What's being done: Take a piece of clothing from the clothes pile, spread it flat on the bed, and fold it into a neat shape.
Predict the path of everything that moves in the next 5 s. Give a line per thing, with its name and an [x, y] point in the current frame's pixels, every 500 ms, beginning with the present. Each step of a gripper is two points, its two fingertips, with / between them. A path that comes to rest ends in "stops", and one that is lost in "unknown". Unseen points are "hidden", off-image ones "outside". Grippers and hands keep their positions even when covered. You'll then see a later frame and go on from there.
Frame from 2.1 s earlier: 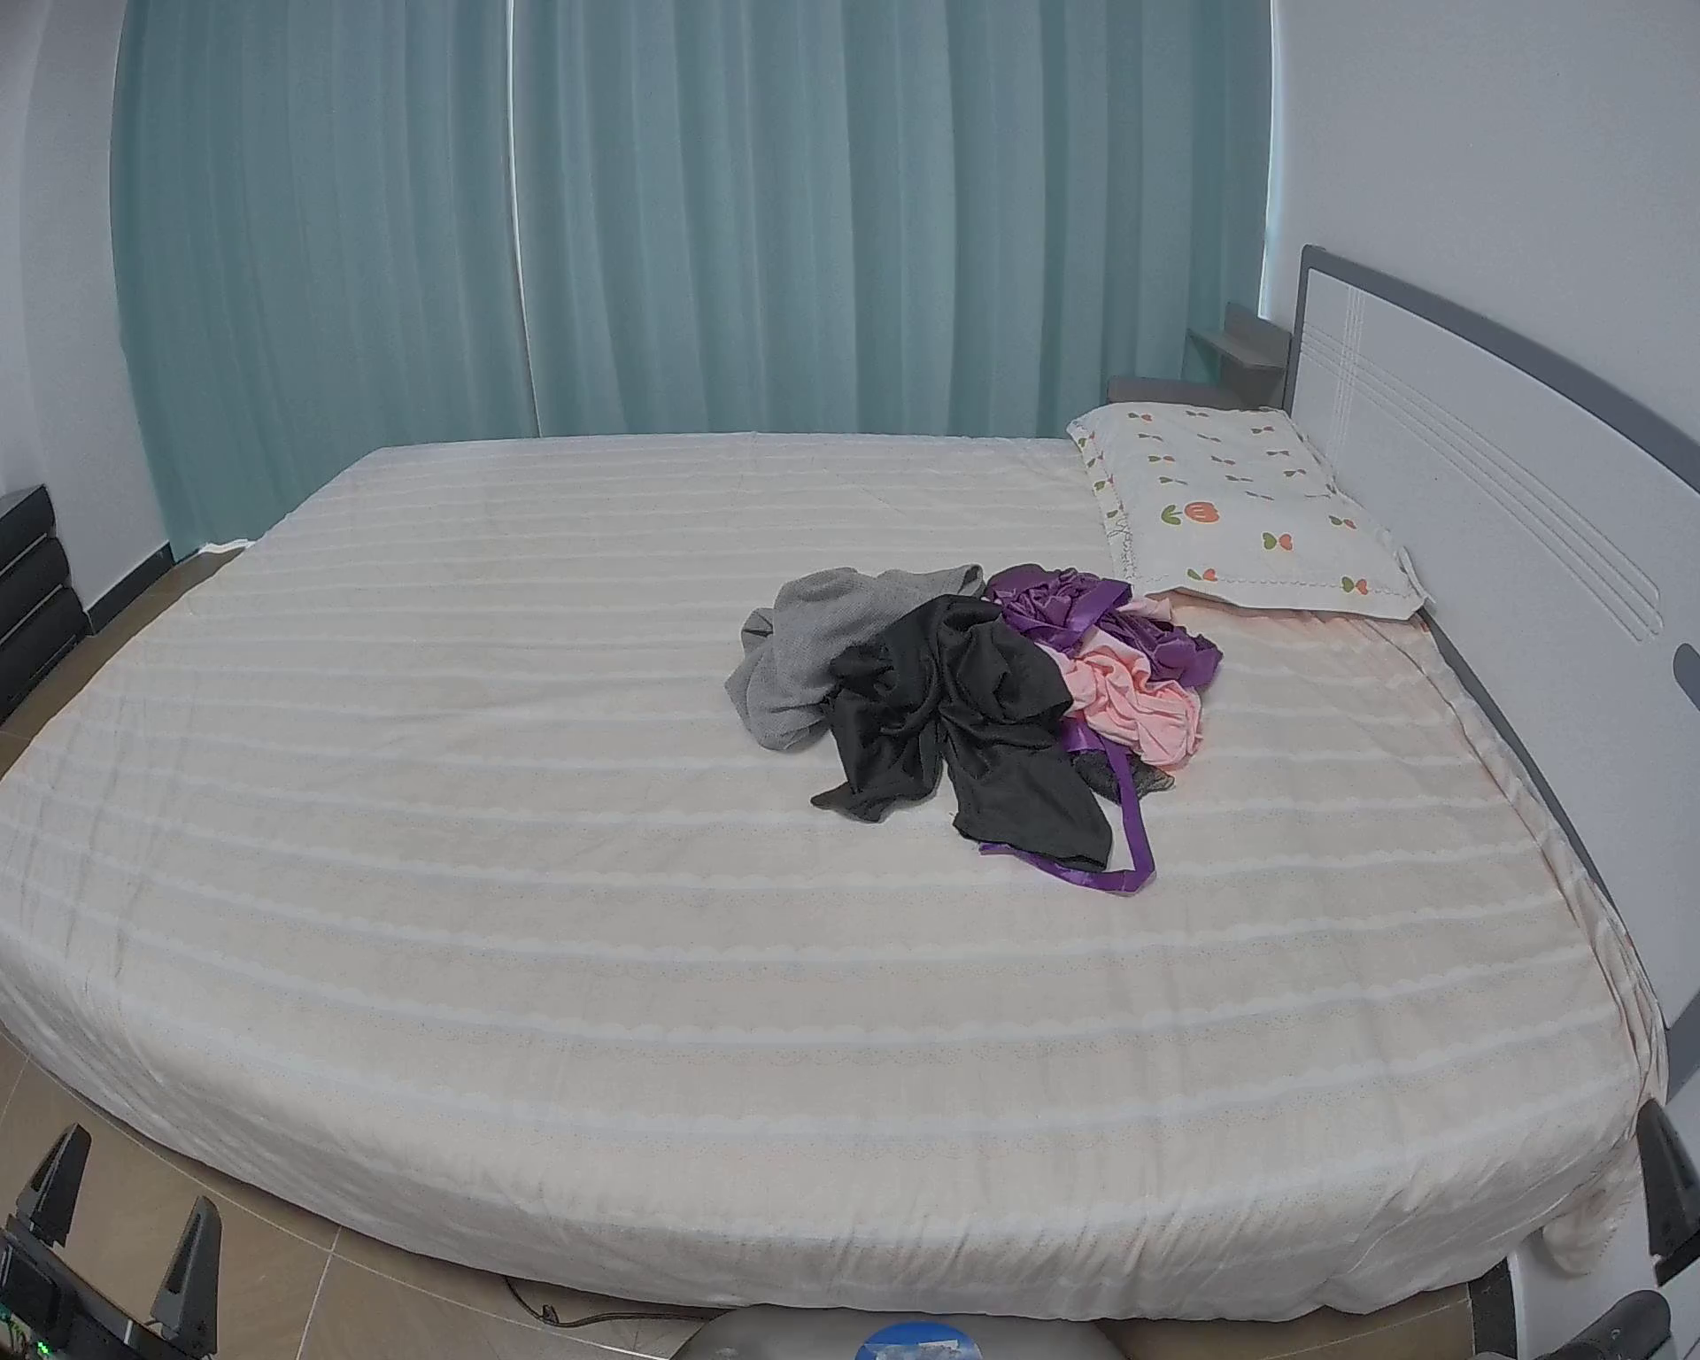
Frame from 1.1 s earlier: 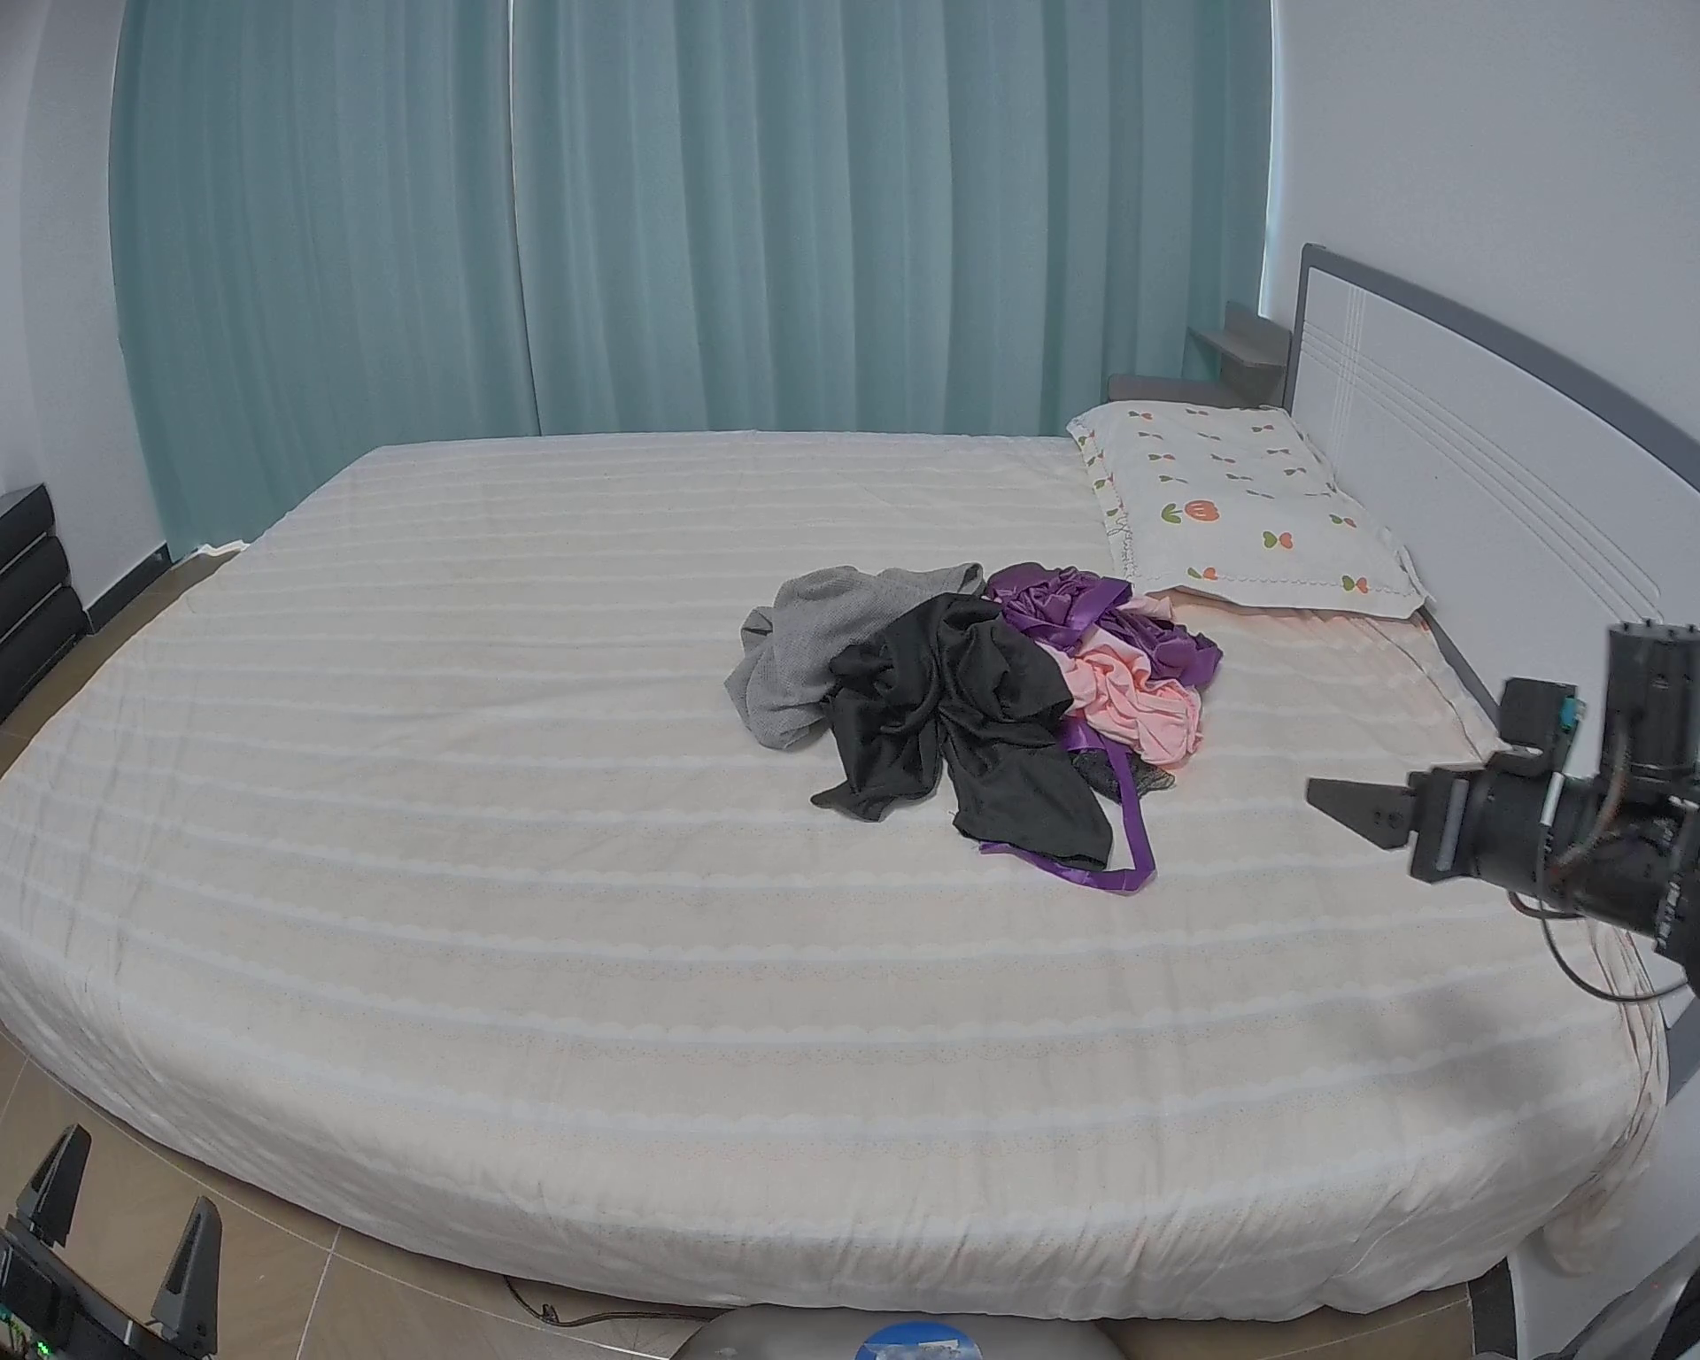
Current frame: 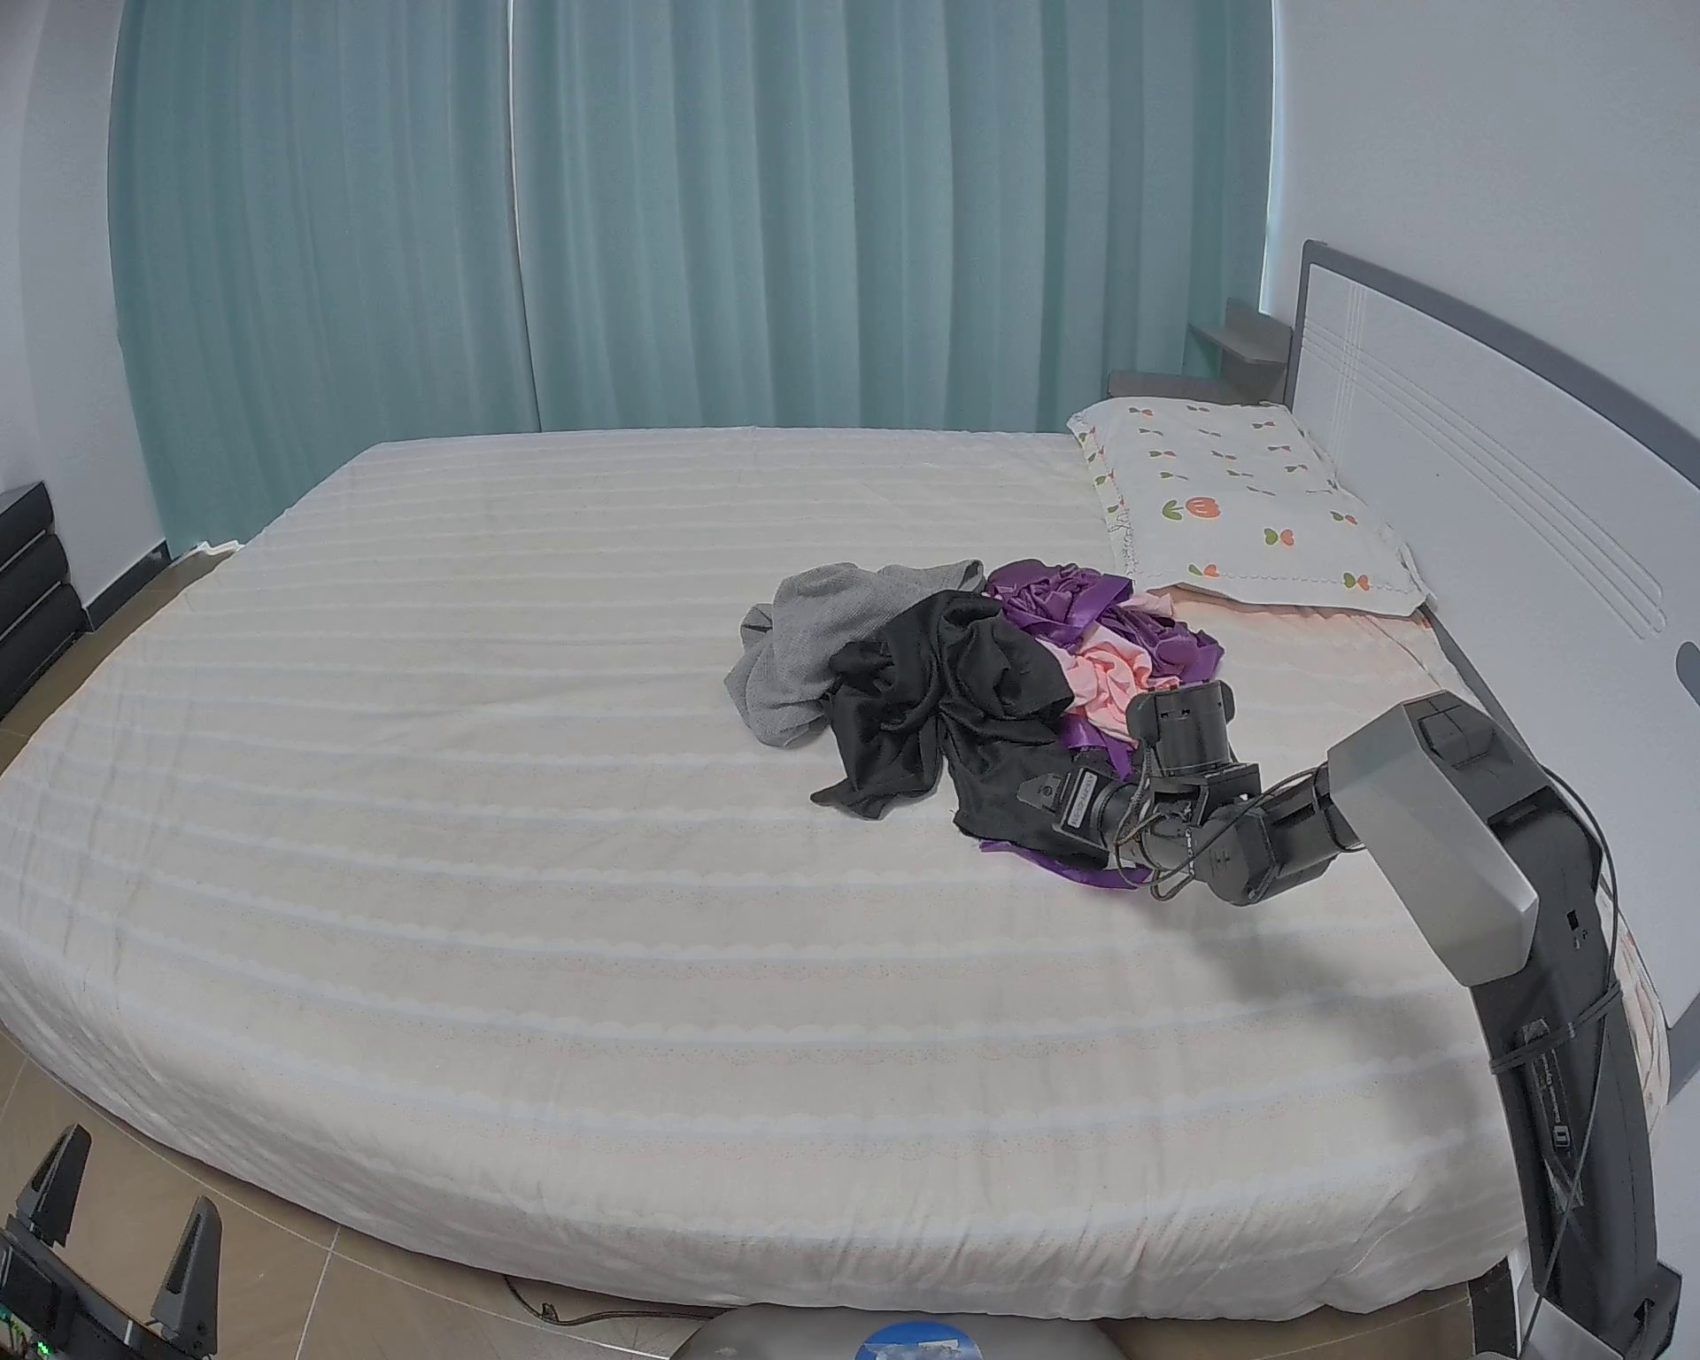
black T-shirt: [962, 722] [962, 722] [962, 722] [964, 721] [976, 725] [1021, 752] [1099, 753] [1114, 741] [1112, 728] [1110, 715] [1108, 709]
robot's left gripper: [89, 1133]/[210, 1204] [89, 1134]/[210, 1204] [89, 1133]/[210, 1204] [89, 1134]/[210, 1204] [89, 1134]/[210, 1204] [89, 1133]/[210, 1204] [92, 1131]/[212, 1204] [128, 1054]/[238, 1131] [358, 1083]/[475, 1147] [596, 1044]/[719, 1081] [766, 961]/[888, 986]
robot's right gripper: [1029, 799]/[1116, 836] [1030, 811]/[1116, 846] [1040, 824]/[1073, 837] [1044, 806]/[1049, 810] [1078, 828]/[1083, 832] [1143, 701]/[1148, 706] [1234, 466]/[1237, 474] [1230, 463]/[1233, 471] [1230, 420]/[1233, 429] [1218, 406]/[1221, 415] [1210, 396]/[1213, 406]

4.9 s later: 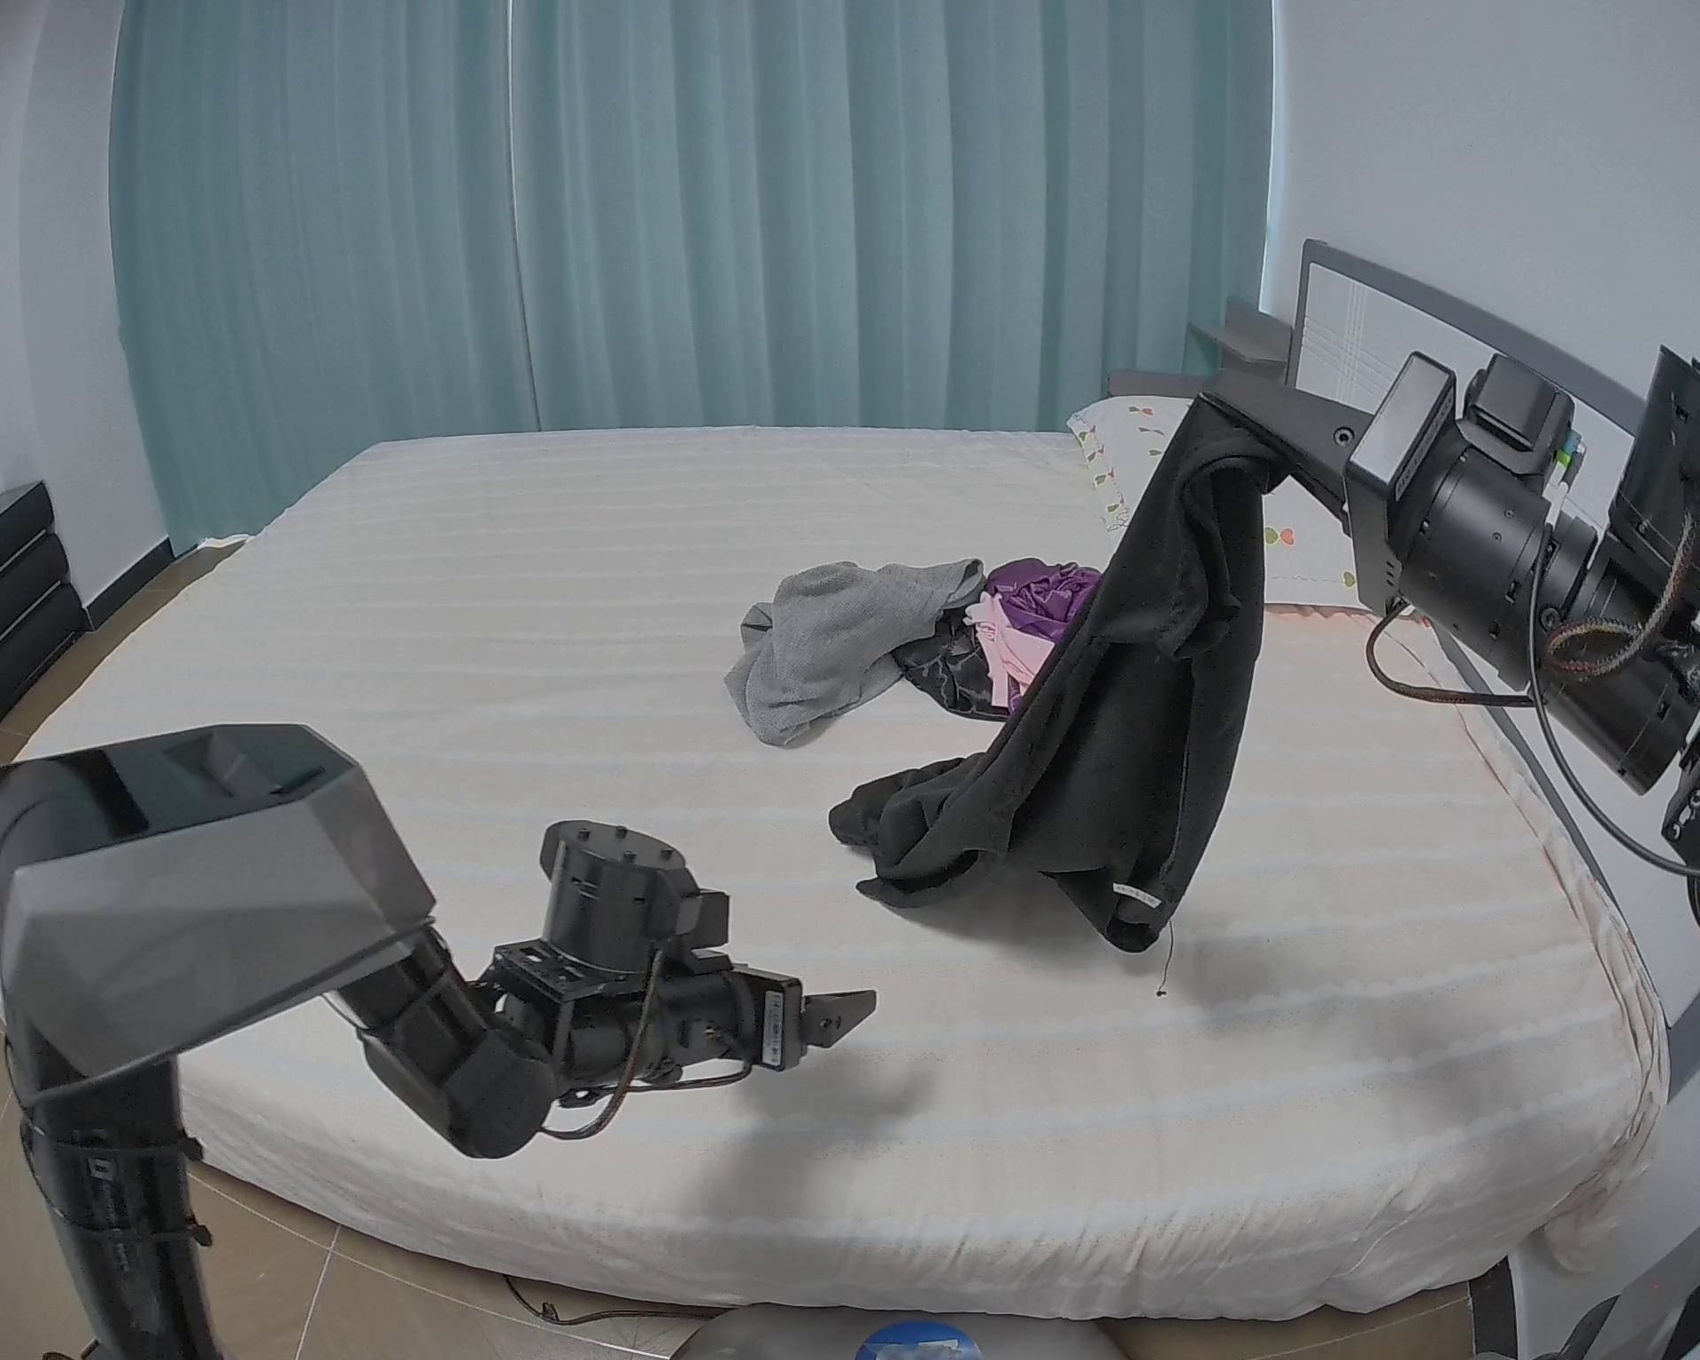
black T-shirt: [1108, 709] [1108, 709] [1108, 709] [1103, 738] [1084, 784] [1017, 753] [970, 858] [962, 903] [943, 887] [944, 880] [986, 876]
robot's left gripper: [741, 974]/[864, 1000] [834, 931]/[948, 951] [890, 895]/[931, 900] [875, 920]/[881, 921] [757, 797]/[764, 795] [637, 560]/[644, 555] [729, 759]/[736, 755] [759, 865]/[766, 861] [752, 910]/[759, 907] [742, 920]/[749, 916] [733, 896]/[740, 892]
robot's right gripper: [1210, 396]/[1214, 405] [1209, 393]/[1213, 402] [1208, 391]/[1212, 400] [1216, 418]/[1220, 427] [1245, 456]/[1250, 463] [1301, 336]/[1305, 344] [1149, 669]/[1154, 674] [1117, 768]/[1123, 772] [1116, 813]/[1121, 817] [1123, 807]/[1129, 812] [1139, 789]/[1145, 793]

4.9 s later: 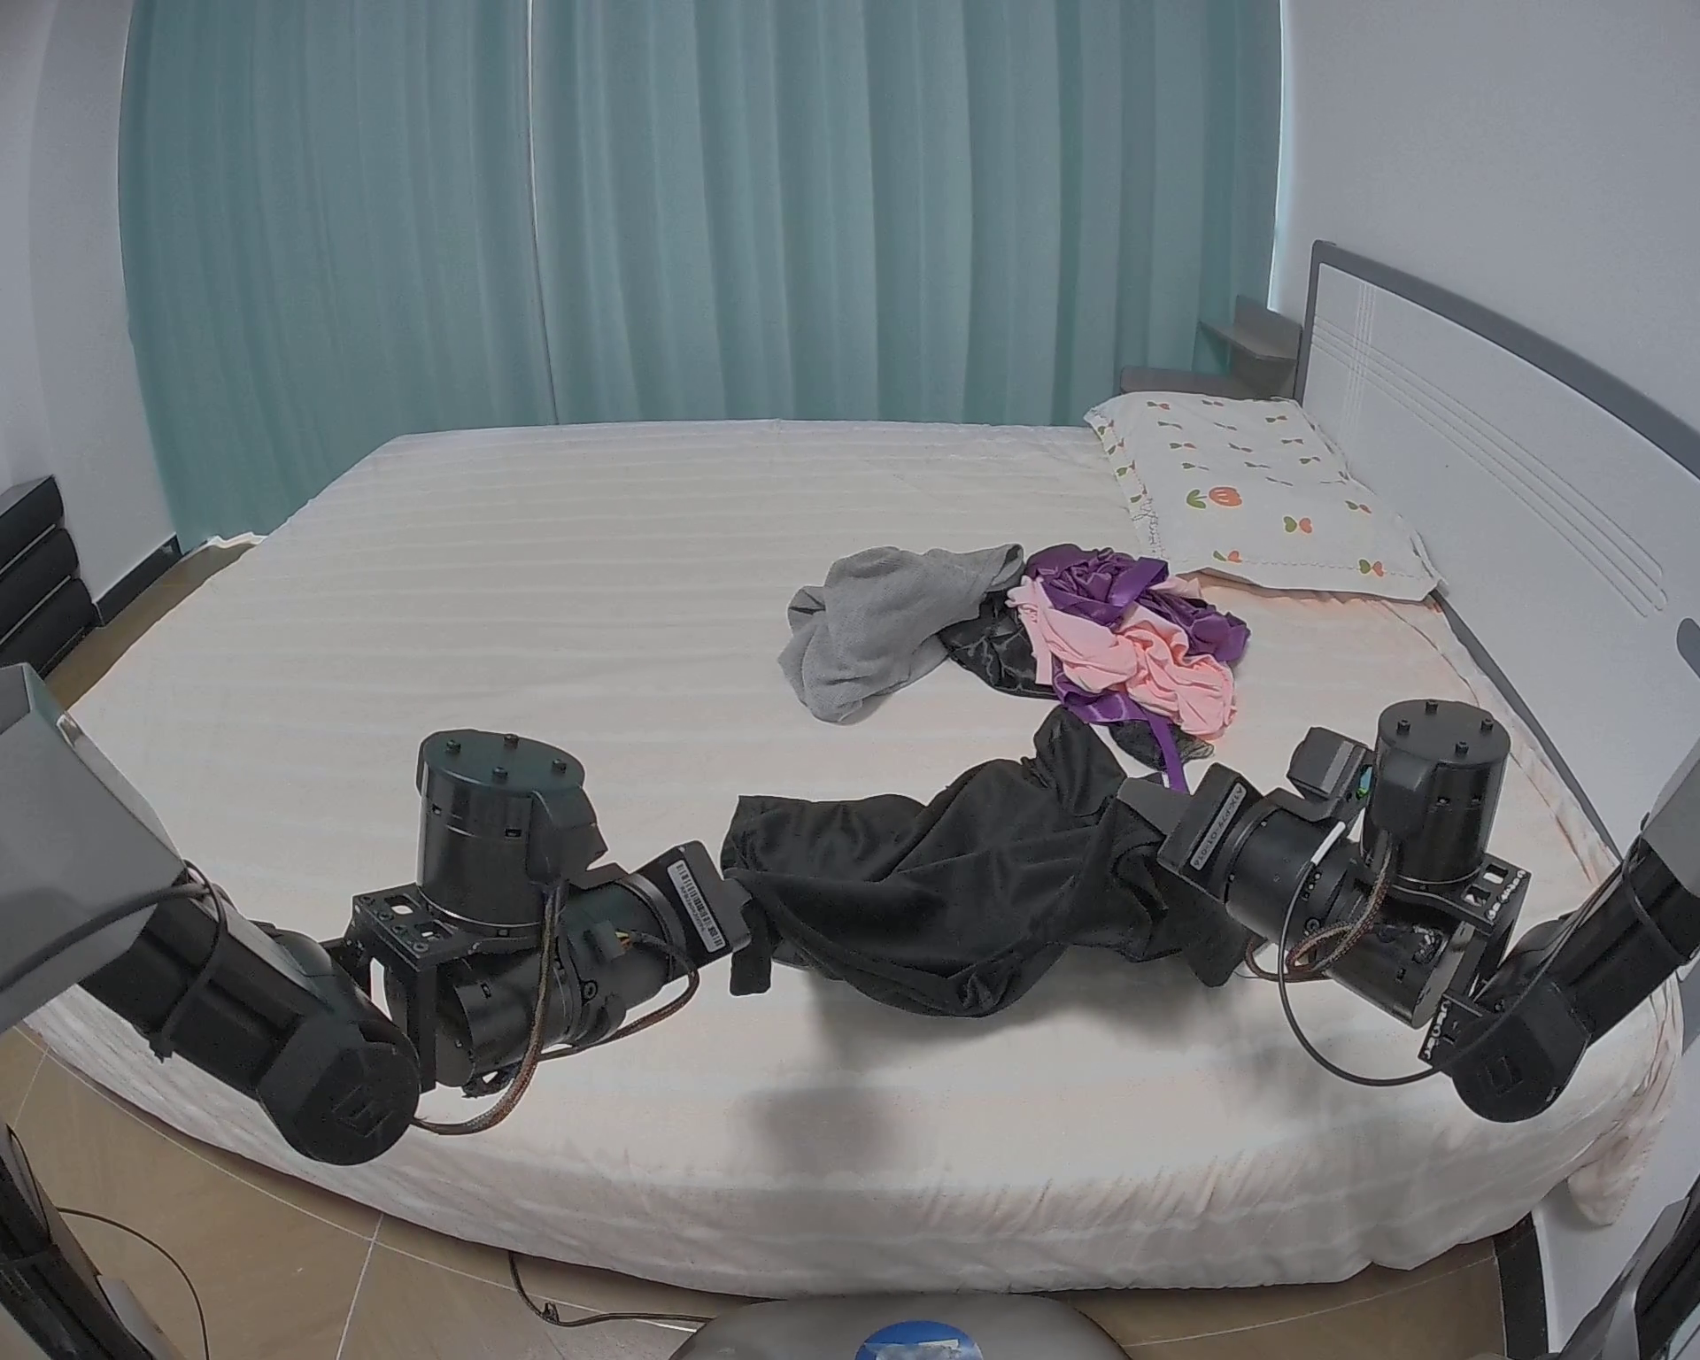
black T-shirt: [977, 874] [1022, 883] [1034, 891] [1034, 896] [1032, 901] [1040, 914] [1058, 910] [1045, 839] [998, 765] [960, 806] [939, 918]
robot's left gripper: [734, 899]/[741, 895] [727, 879]/[734, 875] [722, 874]/[729, 870] [722, 872]/[728, 868] [717, 869]/[724, 865] [697, 889]/[704, 885] [656, 887]/[663, 883] [550, 796]/[557, 792] [447, 512]/[453, 505] [562, 520]/[568, 514] [611, 615]/[616, 610]
robot's right gripper: [1129, 796]/[1135, 800] [1161, 746]/[1166, 750] [1162, 741]/[1168, 745] [1155, 744]/[1161, 748] [1137, 760]/[1143, 764] [1152, 760]/[1158, 764] [1243, 762]/[1248, 767] [1425, 572]/[1428, 578] [1550, 267]/[1552, 276] [1368, 336]/[1373, 343] [1259, 497]/[1264, 502]

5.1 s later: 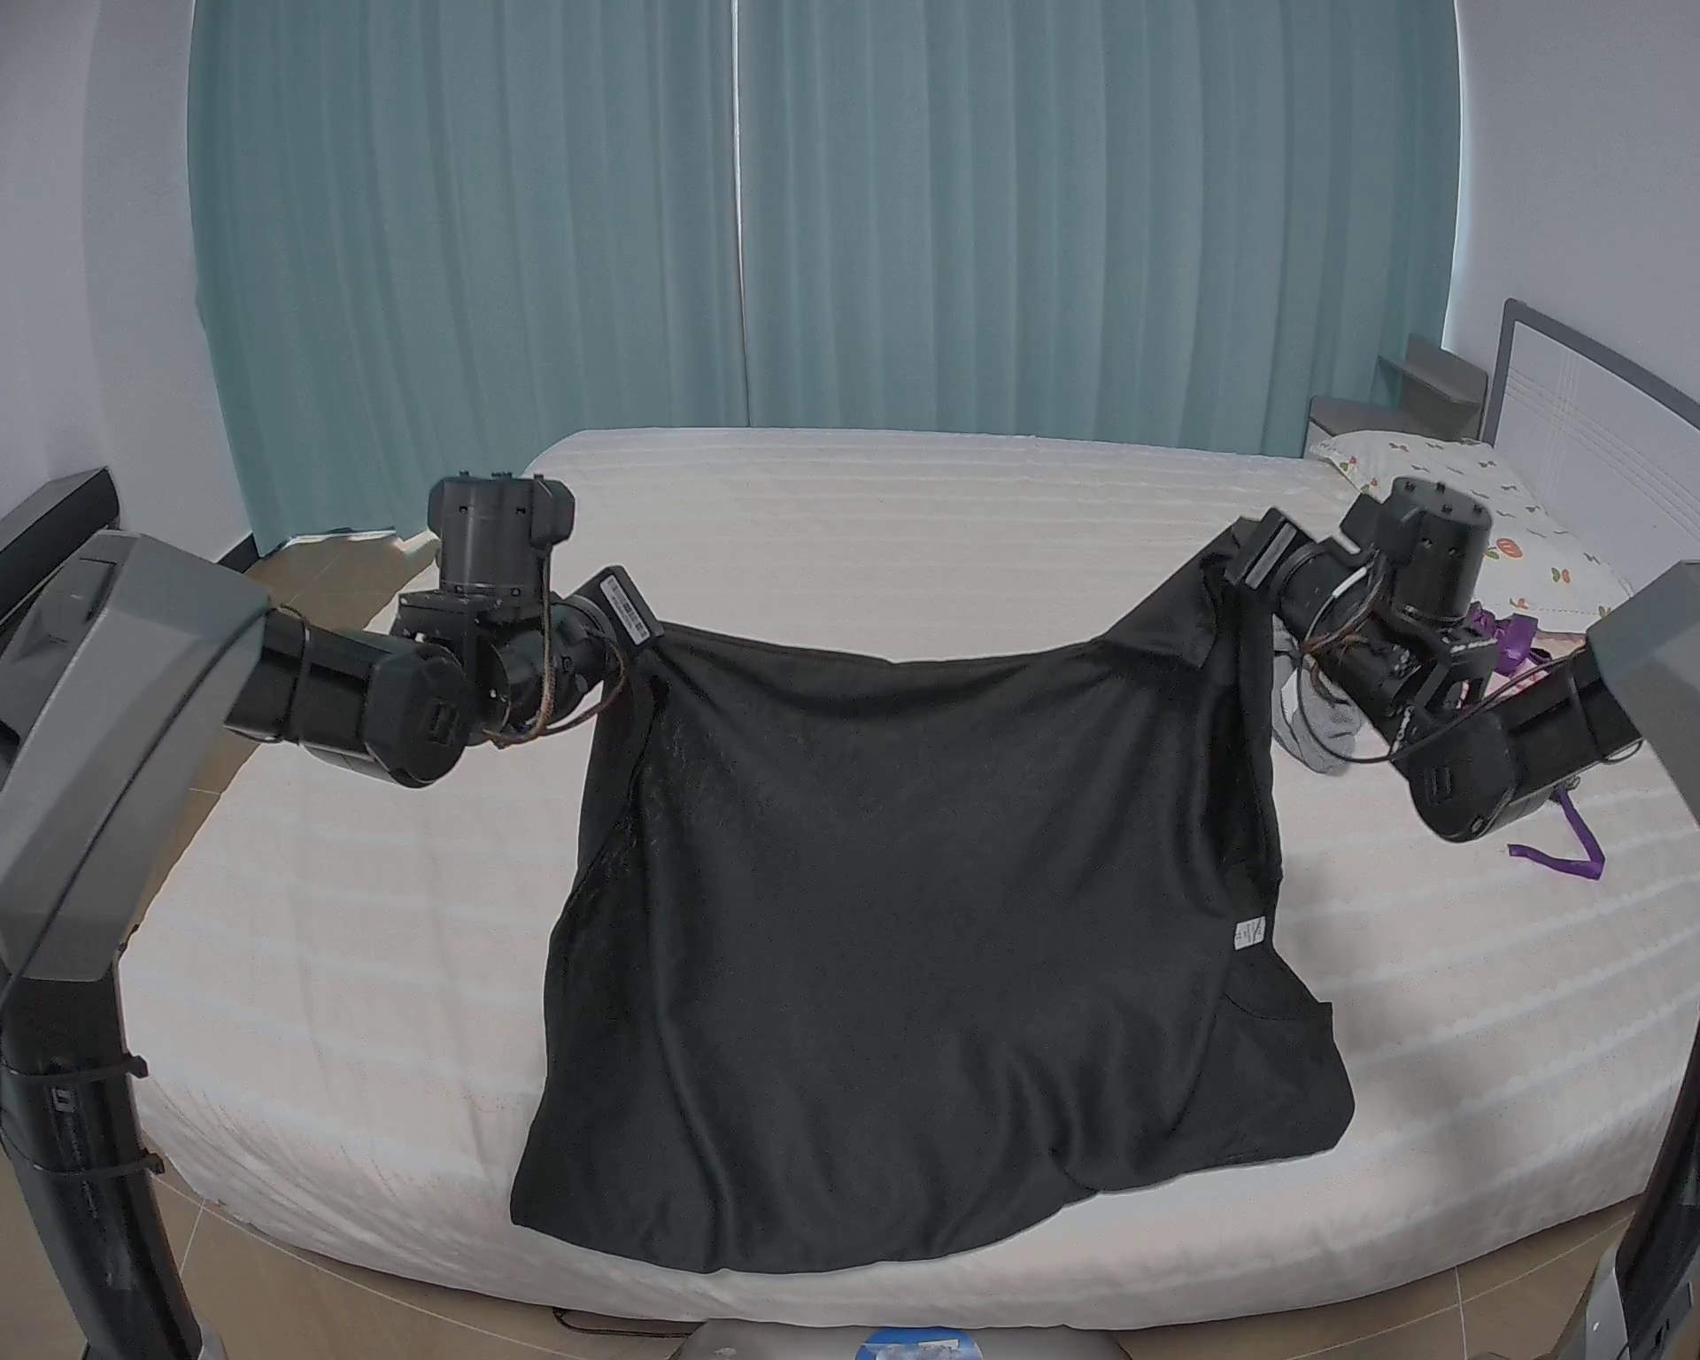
black T-shirt: [935, 940] [928, 1005] [922, 1028] [920, 1027] [921, 1032] [922, 1033] [924, 1029] stops
robot's left gripper: [619, 641]/[625, 637] [645, 746]/[667, 731] [583, 850]/[675, 793] [529, 854]/[607, 775] [522, 941]/[599, 856] [532, 980]/[603, 885] [525, 981]/[595, 885] [525, 985]/[594, 889] [529, 988]/[597, 892] stops
robot's right gripper: [1240, 541]/[1245, 545] [1198, 686]/[1210, 694] [1179, 746]/[1259, 794] [1230, 729]/[1297, 795] [1201, 777]/[1266, 849] [1145, 820]/[1218, 890] [1168, 828]/[1172, 832] [1203, 667]/[1206, 672] [1164, 727]/[1227, 793] [1166, 818]/[1246, 860] [1222, 842]/[1227, 844]

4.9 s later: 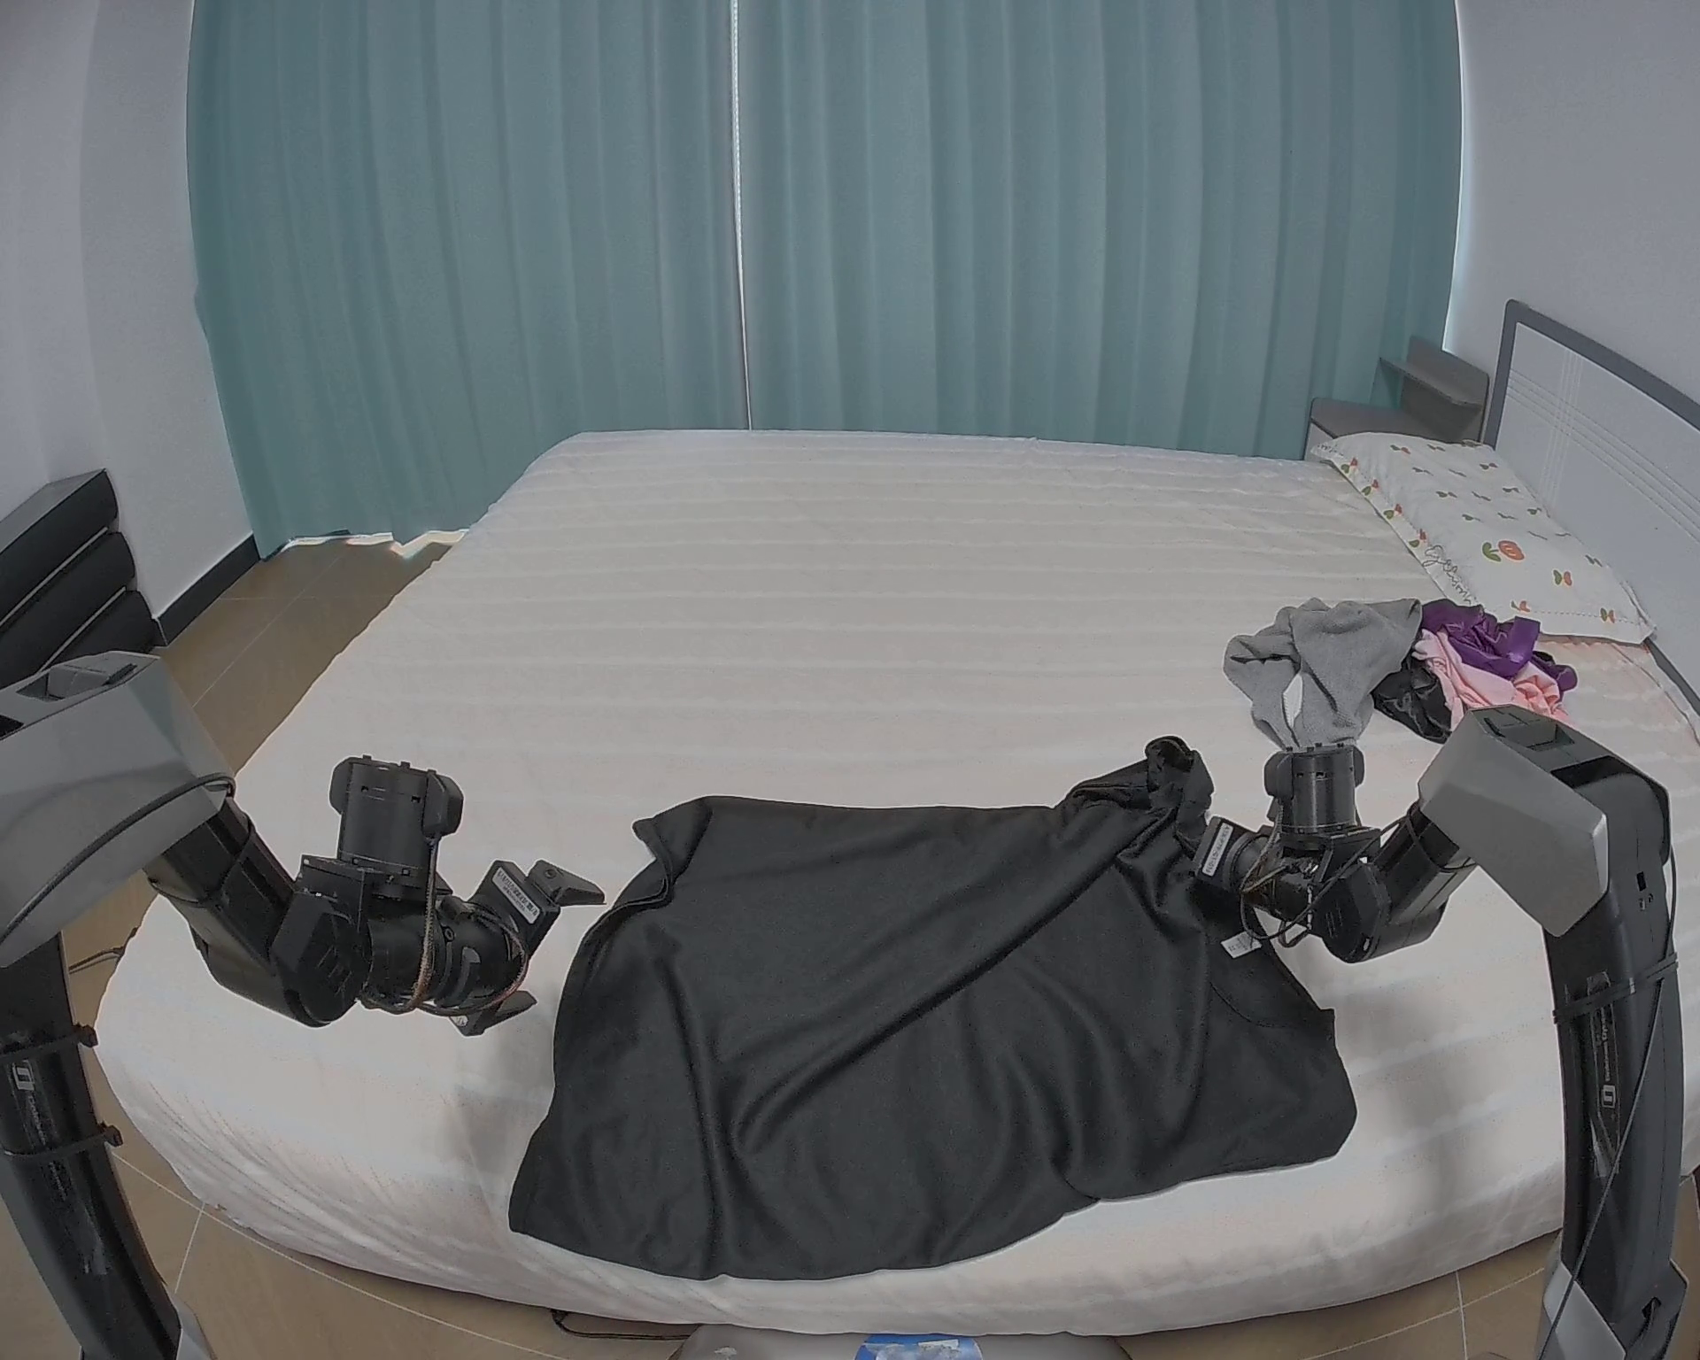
black T-shirt: [927, 1020] [932, 1007] [932, 1007] [932, 1007] [932, 1007] [930, 1004] [914, 978] [914, 972] [914, 978] [916, 972] [923, 954]
robot's left gripper: [532, 999]/[598, 902] [533, 995]/[601, 898] [559, 907]/[621, 812] [605, 859]/[676, 785] [633, 854]/[705, 787] [638, 798]/[642, 794] [595, 710]/[598, 706] [589, 699]/[593, 695] [586, 722]/[589, 718] [585, 733]/[589, 729] [577, 691]/[581, 687]
robot's right gripper: [1213, 860]/[1218, 862] [1259, 788]/[1264, 791] [1222, 792]/[1293, 840] [1247, 779]/[1314, 839] [1252, 782]/[1317, 846] [1234, 784]/[1300, 845] [1222, 790]/[1267, 827] [1249, 742]/[1253, 745] [1183, 795]/[1260, 829] [1200, 823]/[1224, 830] [1241, 733]/[1246, 735]

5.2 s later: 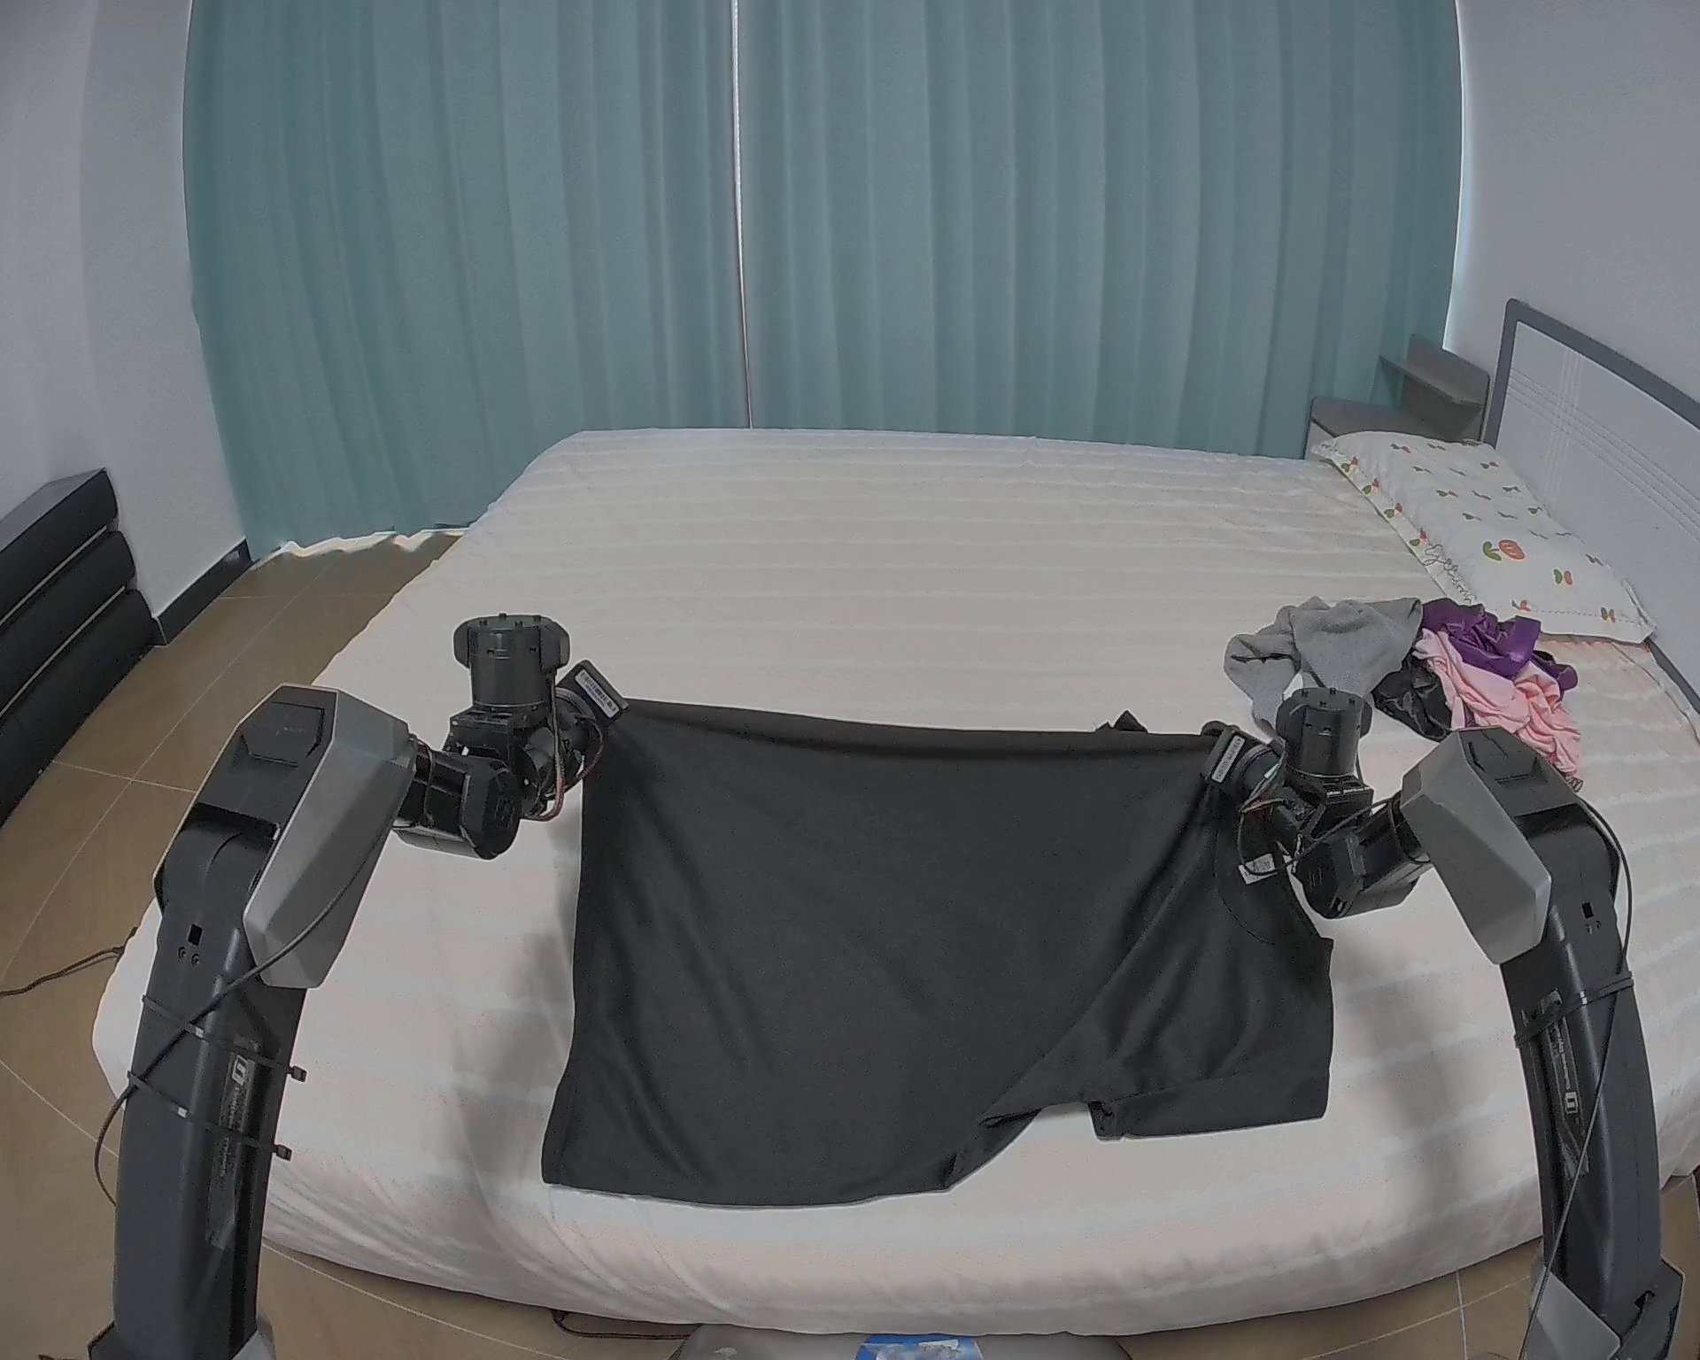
black T-shirt: [927, 943] [929, 950] [931, 957] [932, 958] [929, 939] [903, 931] [879, 923] [878, 905] [879, 898] stops
robot's left gripper: [584, 709]/[588, 705] [541, 779]/[612, 712] [499, 897]/[578, 827] [506, 1023]/[583, 939] [516, 1070]/[590, 983] [528, 1081]/[601, 990] [523, 1092]/[597, 1003] [501, 1094]/[580, 1011] [500, 1095]/[582, 1021] [519, 1046]/[524, 1041] [492, 1003]/[496, 997]
robot's right gripper: [1231, 750]/[1241, 755] [1208, 754]/[1282, 795] [1268, 800]/[1339, 855] [1307, 908]/[1369, 968] [1289, 952]/[1341, 1019] [1284, 973]/[1338, 1039] [1276, 988]/[1331, 1053] [1270, 997]/[1327, 1060] [1266, 1006]/[1324, 1068] [1231, 989]/[1291, 1049] [1203, 976]/[1247, 1014]

